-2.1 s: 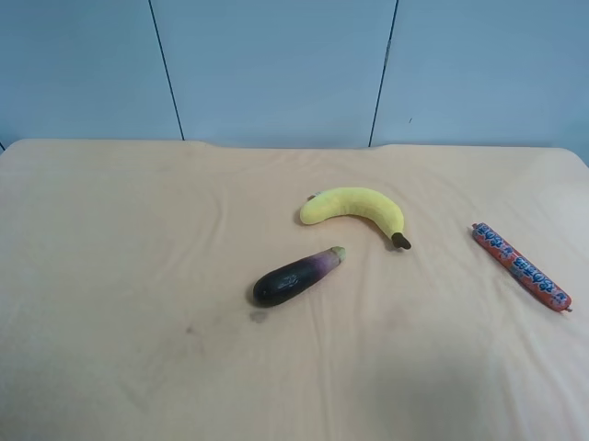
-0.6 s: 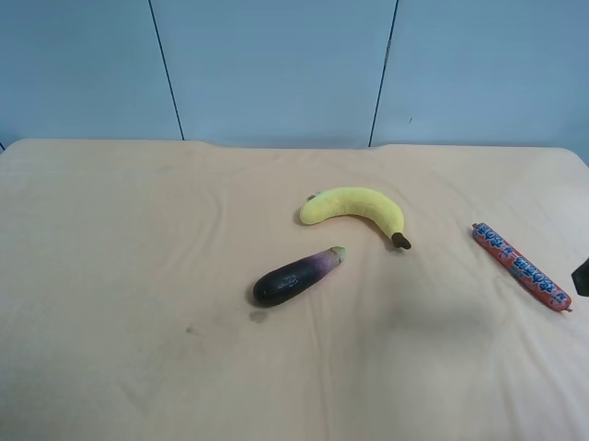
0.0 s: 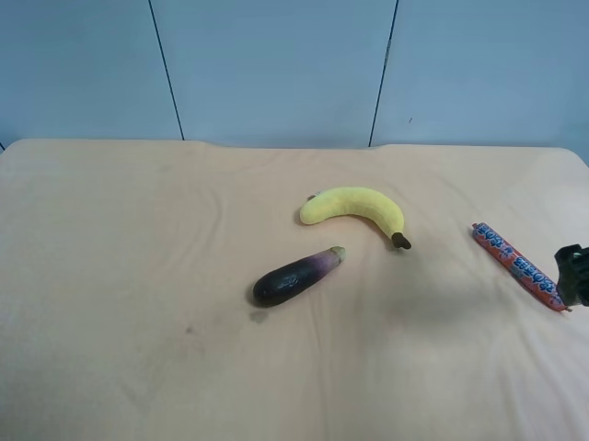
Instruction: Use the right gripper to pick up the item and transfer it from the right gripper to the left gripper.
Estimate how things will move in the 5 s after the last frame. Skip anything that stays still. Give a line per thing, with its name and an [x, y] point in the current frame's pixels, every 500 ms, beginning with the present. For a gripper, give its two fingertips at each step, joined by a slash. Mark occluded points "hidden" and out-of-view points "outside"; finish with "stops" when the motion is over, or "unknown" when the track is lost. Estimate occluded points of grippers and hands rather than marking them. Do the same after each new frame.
right gripper: [561, 292]/[563, 255] [564, 284]/[570, 253] [554, 288]/[565, 260] [542, 295]/[558, 269] [530, 301]/[552, 278] [518, 308]/[547, 283] [513, 304]/[544, 280] [512, 305]/[544, 280] [523, 298]/[543, 279] stops

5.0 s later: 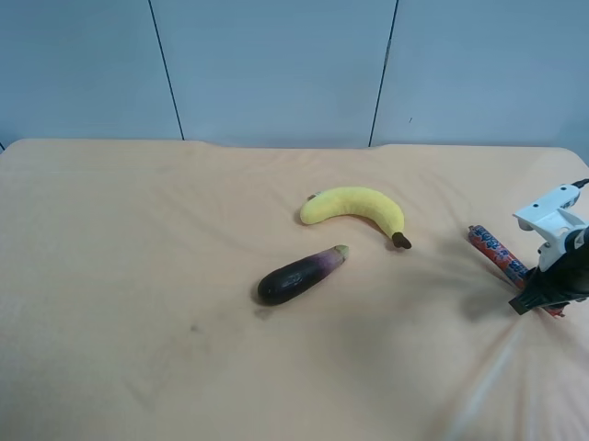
right gripper: [528, 298]/[543, 284] [518, 292]/[534, 276] [514, 292]/[536, 275] [510, 290]/[534, 268] [520, 299]/[545, 275] [528, 301]/[551, 280] [526, 302]/[549, 281] [526, 301]/[548, 280] [525, 299]/[546, 279] [528, 297]/[544, 282] [529, 295]/[544, 281]

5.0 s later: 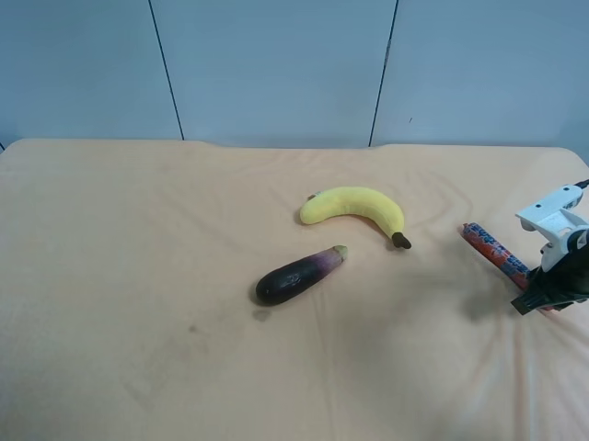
red and blue wrapped sausage: [510, 266] [504, 222] [462, 180] [398, 149] [346, 104] [320, 53] [312, 31] [310, 21] stops
right gripper: [529, 295]/[544, 281] [522, 257]/[539, 242] [481, 223]/[499, 207] [422, 196]/[441, 179] [375, 157]/[394, 139] [352, 112]/[373, 93] [341, 92]/[364, 74] [336, 84]/[361, 66] stops

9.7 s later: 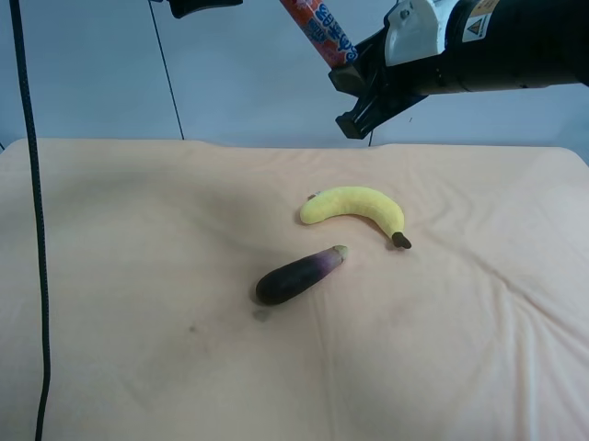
red and blue wrapped sausage: [311, 18] [309, 19] [308, 19] [308, 19] [308, 19] [308, 19] [308, 19] [307, 22] [309, 34] [315, 55] [317, 75]
right gripper: [335, 81]/[360, 63] [334, 81]/[359, 64] [334, 82]/[359, 64] [334, 82]/[359, 64] [334, 82]/[359, 64] [334, 82]/[359, 64] [334, 82]/[359, 64] [335, 85]/[359, 67] [335, 95]/[360, 76] [337, 111]/[360, 93] [338, 130]/[360, 111]
left gripper: outside outside outside outside outside outside outside outside outside [274, 19]/[302, 6] [278, 39]/[305, 27]

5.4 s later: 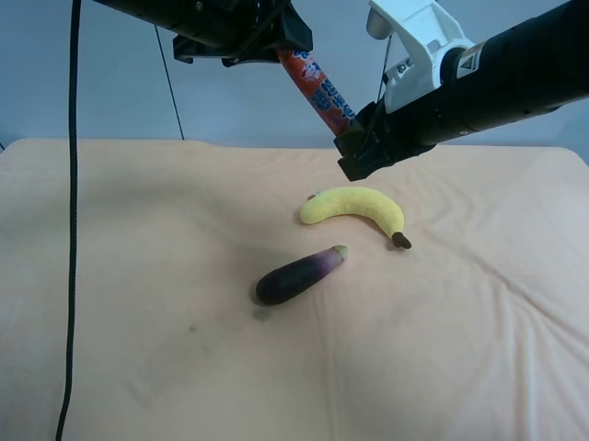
red and blue wrapped sausage: [318, 90] [318, 98] [300, 164] [300, 162] [299, 162] stops
right gripper: [339, 144]/[360, 125] [338, 151]/[361, 127] [316, 121]/[338, 93] [317, 117]/[336, 90] [375, 99]/[378, 78] [509, 107]/[506, 75] outside outside outside outside outside
left gripper: [281, 56]/[307, 44] [282, 65]/[309, 54] [278, 115]/[303, 111] [278, 112]/[304, 109] [277, 112]/[303, 109] stops

